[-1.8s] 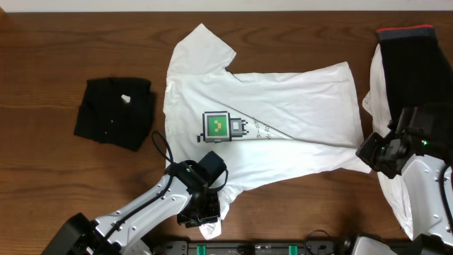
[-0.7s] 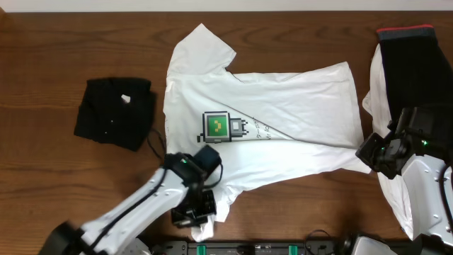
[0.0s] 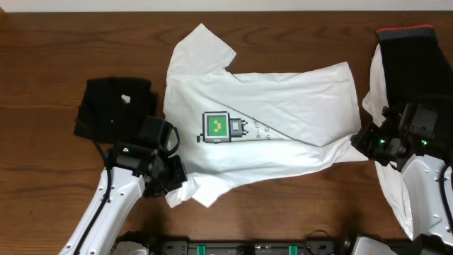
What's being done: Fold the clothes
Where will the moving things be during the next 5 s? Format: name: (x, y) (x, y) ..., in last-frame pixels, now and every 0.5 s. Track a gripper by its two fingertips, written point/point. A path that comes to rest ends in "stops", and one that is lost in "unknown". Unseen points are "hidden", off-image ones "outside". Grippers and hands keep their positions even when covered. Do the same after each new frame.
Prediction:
robot's left gripper: (176, 184)/(180, 182) (179, 196)/(188, 195) (200, 205)/(216, 210) (206, 208)/(219, 213) (212, 211)/(213, 211) (215, 198)/(215, 198) (211, 173)/(211, 174) (201, 164)/(225, 179) (193, 186)/(217, 200) (192, 187)/(211, 194) (194, 192)/(210, 194)
robot's right gripper: (353, 138)/(353, 138) (348, 136)/(355, 141) (346, 135)/(356, 143) (346, 135)/(356, 143) (346, 136)/(356, 144) stops

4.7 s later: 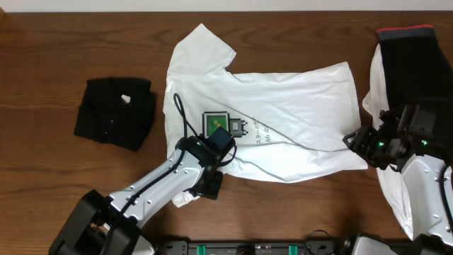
robot's left gripper: (192, 188)/(211, 193) (196, 196)/(204, 197) (194, 192)/(195, 193) (185, 160)/(186, 160) (185, 142)/(186, 142) (195, 117)/(196, 117) (202, 111)/(206, 112) (157, 146)/(193, 146) (159, 172)/(174, 165) (166, 176)/(170, 173) (158, 171)/(159, 171)
robot's right gripper: (345, 139)/(355, 147) (345, 139)/(355, 147) (345, 139)/(355, 147) (345, 139)/(355, 147) (346, 139)/(356, 147) (347, 139)/(358, 146) (347, 139)/(358, 146) (346, 139)/(358, 148) (345, 141)/(358, 150) (346, 141)/(358, 150) (349, 149)/(362, 159)

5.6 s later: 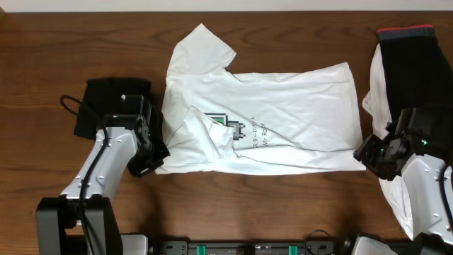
robot's left gripper: (157, 166)/(157, 165) (157, 166)/(157, 165) (157, 166)/(157, 165) (157, 165)/(158, 165) (157, 163)/(158, 163) (159, 158)/(160, 157) (148, 161)/(166, 154) (160, 149)/(176, 142) (161, 144)/(177, 137) stops
robot's right gripper: (356, 153)/(368, 163) (353, 157)/(366, 167) (339, 143)/(351, 152) (341, 141)/(356, 152) (343, 142)/(358, 154) (347, 153)/(361, 165) (355, 155)/(373, 169) (357, 155)/(372, 167) (355, 146)/(369, 158) (355, 147)/(363, 155) (356, 140)/(356, 140)

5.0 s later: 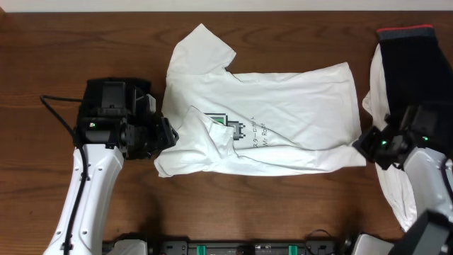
robot's left gripper: (161, 142)/(177, 136) (161, 141)/(178, 135) (170, 139)/(188, 139) (169, 139)/(188, 141) (169, 142)/(187, 143) (168, 143)/(187, 144) (167, 143)/(187, 144) (167, 142)/(187, 144) (168, 139)/(188, 141) (166, 137)/(191, 141) (180, 127)/(204, 135)
robot's right gripper: (355, 143)/(355, 143) (362, 128)/(362, 128) (361, 133)/(361, 133) (361, 121)/(361, 122) (358, 123)/(365, 136) (355, 143)/(363, 152) (352, 146)/(358, 153) (350, 141)/(350, 141) (348, 124)/(348, 124) (355, 121)/(355, 121) (355, 122)/(355, 122)

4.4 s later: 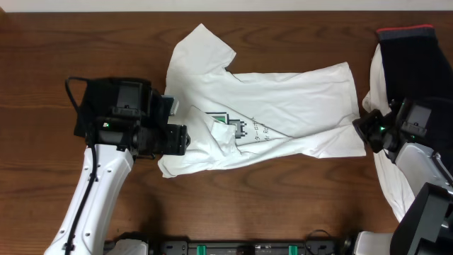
robot's left gripper: (166, 138)/(190, 141) (180, 129)/(204, 137) (180, 114)/(199, 121) (185, 115)/(200, 121) (193, 120)/(197, 122) (185, 112)/(198, 116) (185, 118)/(201, 123) (196, 123)/(197, 123) (180, 118)/(181, 118) (162, 110)/(163, 110) (165, 101)/(166, 101)
robot's right gripper: (355, 121)/(355, 121) (355, 122)/(355, 122) (354, 124)/(354, 124) (354, 126)/(354, 126) (354, 126)/(354, 126) (354, 128)/(354, 128) (353, 130)/(353, 130) (353, 130)/(353, 130) (352, 133)/(352, 133) (347, 126)/(347, 126) (348, 122)/(348, 122)

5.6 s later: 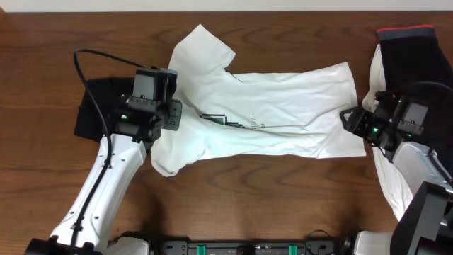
white printed T-shirt: (248, 110) (248, 110) (248, 110) (252, 114) (255, 118) stops
robot's right gripper: (341, 113)/(356, 120) (340, 110)/(354, 115) (342, 113)/(342, 113) (369, 113)/(369, 113) (369, 120)/(377, 125) (364, 132)/(375, 140) (362, 144)/(365, 147) (360, 139)/(360, 139) (364, 135)/(375, 143) (360, 134)/(370, 140) (358, 129)/(367, 135)

